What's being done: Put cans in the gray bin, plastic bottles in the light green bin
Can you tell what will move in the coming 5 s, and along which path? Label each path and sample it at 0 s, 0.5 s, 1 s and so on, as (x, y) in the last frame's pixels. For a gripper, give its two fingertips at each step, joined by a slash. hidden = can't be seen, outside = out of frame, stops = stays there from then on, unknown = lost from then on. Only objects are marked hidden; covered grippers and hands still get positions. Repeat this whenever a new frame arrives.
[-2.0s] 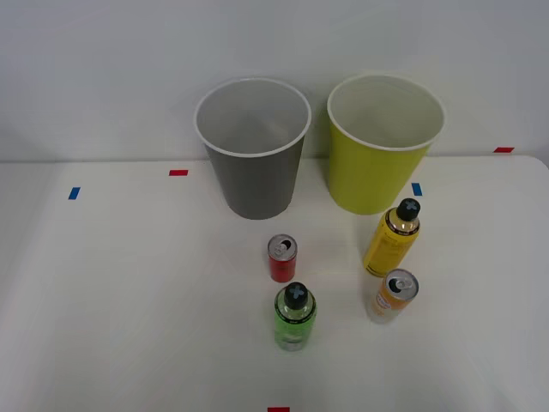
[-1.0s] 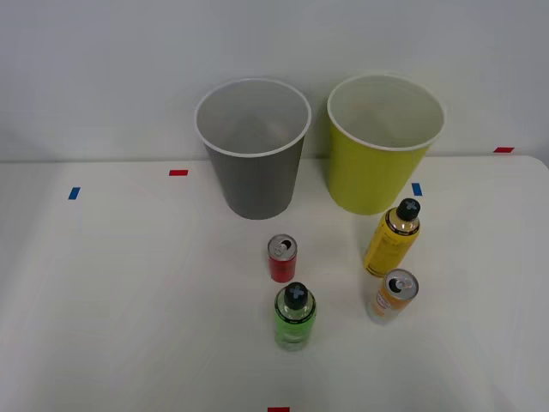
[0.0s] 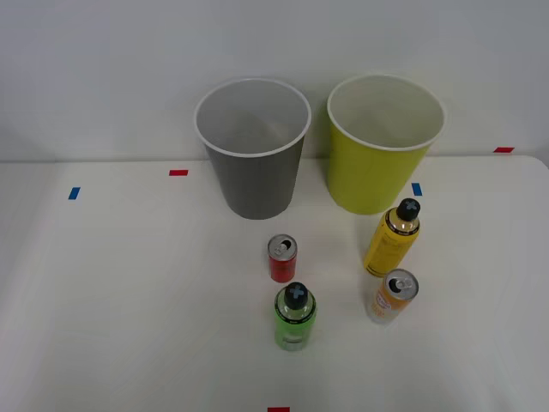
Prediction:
robot's right gripper: outside outside outside outside outside outside outside outside outside (411, 400)/(483, 391) (382, 344)/(445, 338)

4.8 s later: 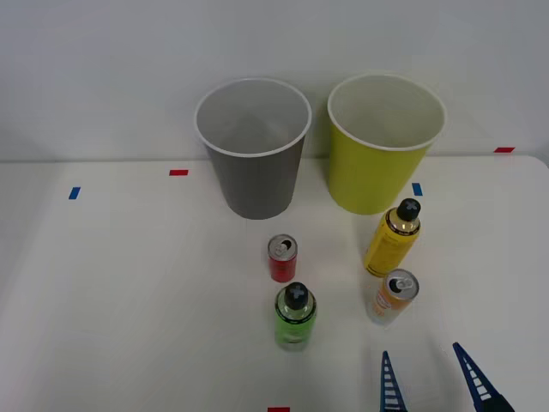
robot's right gripper: (389, 359)/(454, 352) (373, 324)/(435, 319) (367, 305)/(428, 301) (366, 298)/(426, 294) (365, 286)/(424, 283) (363, 282)/(422, 280) (363, 282)/(422, 281) (365, 279)/(423, 278) (366, 279)/(424, 278) (366, 279)/(421, 279) (377, 279)/(404, 278)

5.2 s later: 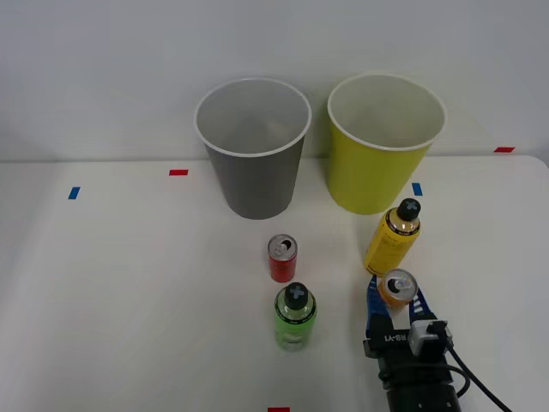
orange and white can: (392, 296) (391, 296) (397, 296) (398, 268) (385, 198) (352, 138) (307, 92) (276, 63) (273, 55) (270, 52) (257, 99)
robot's right gripper: (379, 279)/(399, 278) (387, 279)/(388, 279) (391, 282)/(393, 282) (398, 253)/(399, 253) (395, 172)/(397, 172) (339, 95)/(340, 95) (296, 58)/(297, 58) (264, 40)/(266, 40) (268, 32)/(270, 32) (264, 32)/(268, 32) (238, 33)/(287, 33)

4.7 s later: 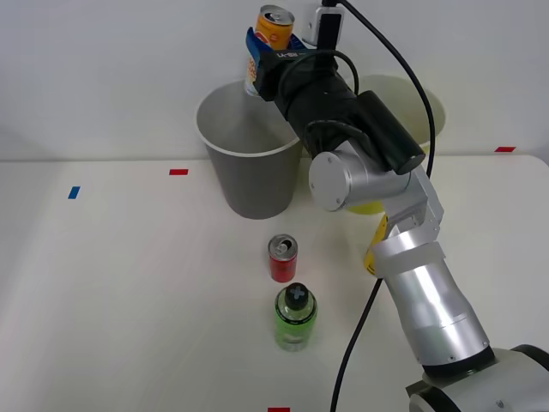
orange and white can: (269, 51) (252, 124) hidden hidden hidden hidden hidden hidden hidden hidden hidden
robot's right gripper: (256, 33)/(274, 33) (233, 33)/(291, 32) (234, 26)/(292, 28) (239, 3)/(299, 9) outside/(309, 10) (334, 110)/(391, 120) (416, 213)/(480, 217) (455, 269)/(531, 274) (476, 321)/outside (507, 355)/outside (536, 370)/outside

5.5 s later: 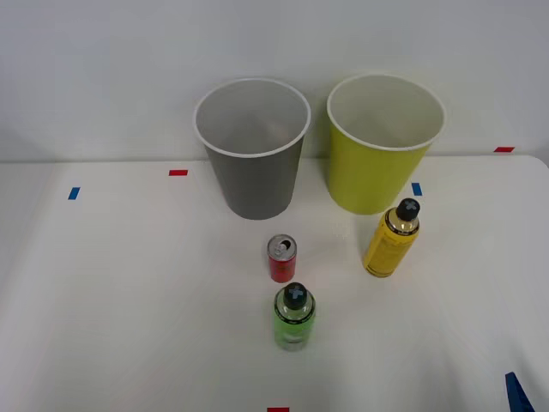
robot's right gripper: (516, 382)/outside (506, 403)/outside outside outside outside outside outside stops

